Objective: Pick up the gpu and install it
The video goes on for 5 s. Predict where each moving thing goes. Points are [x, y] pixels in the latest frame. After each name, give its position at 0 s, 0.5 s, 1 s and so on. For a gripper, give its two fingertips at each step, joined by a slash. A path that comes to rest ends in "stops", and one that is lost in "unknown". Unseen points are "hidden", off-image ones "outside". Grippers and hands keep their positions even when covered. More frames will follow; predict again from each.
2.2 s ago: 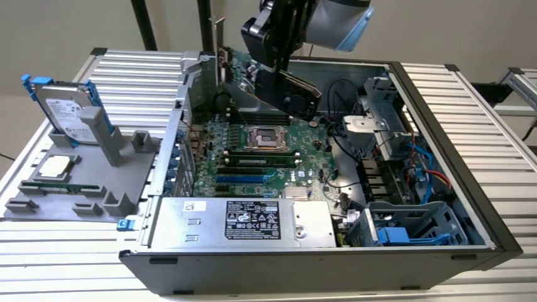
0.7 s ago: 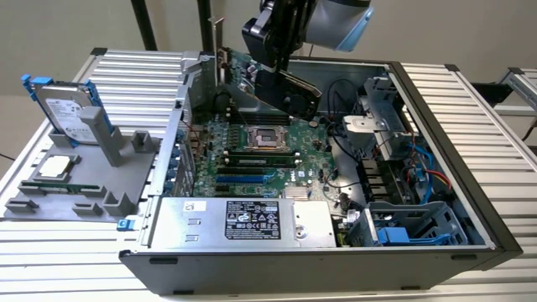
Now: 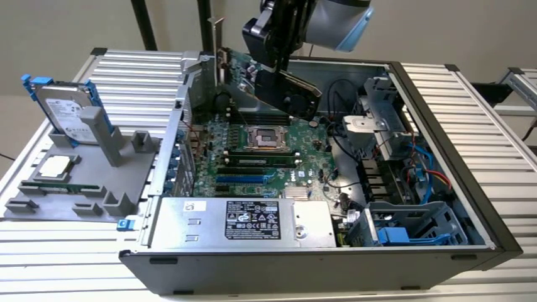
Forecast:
graphics card: [269, 81] [269, 81] [268, 81] [266, 82] [265, 83] [265, 85] [264, 86] [265, 87] [266, 88] stops

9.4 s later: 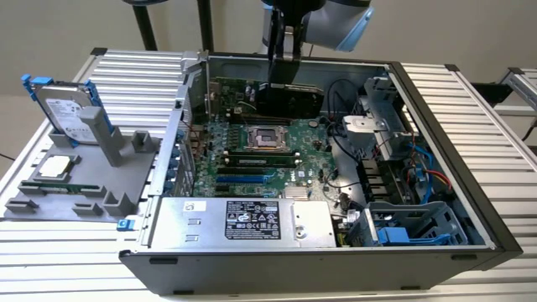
graphics card: [265, 98] [265, 101] [265, 104] [265, 107] [264, 109] [264, 111] stops
gripper: [275, 94]/[275, 94] [275, 97]/[275, 97] [274, 101]/[274, 101] [274, 104]/[274, 104] [273, 107]/[273, 107] [273, 109]/[273, 109] stops

